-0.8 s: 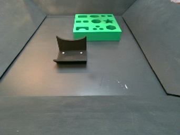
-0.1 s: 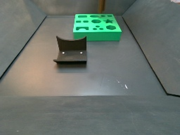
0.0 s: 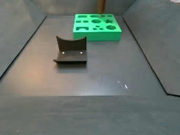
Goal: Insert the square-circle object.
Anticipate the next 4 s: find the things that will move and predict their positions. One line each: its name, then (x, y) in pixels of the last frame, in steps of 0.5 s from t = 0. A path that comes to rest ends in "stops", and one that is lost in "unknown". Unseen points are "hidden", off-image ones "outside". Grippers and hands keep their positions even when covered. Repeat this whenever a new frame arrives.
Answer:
brown square-circle peg: (102, 4) (103, 6) (106, 5) (107, 5) (107, 5) (107, 5) (108, 5) (109, 6) (108, 7)

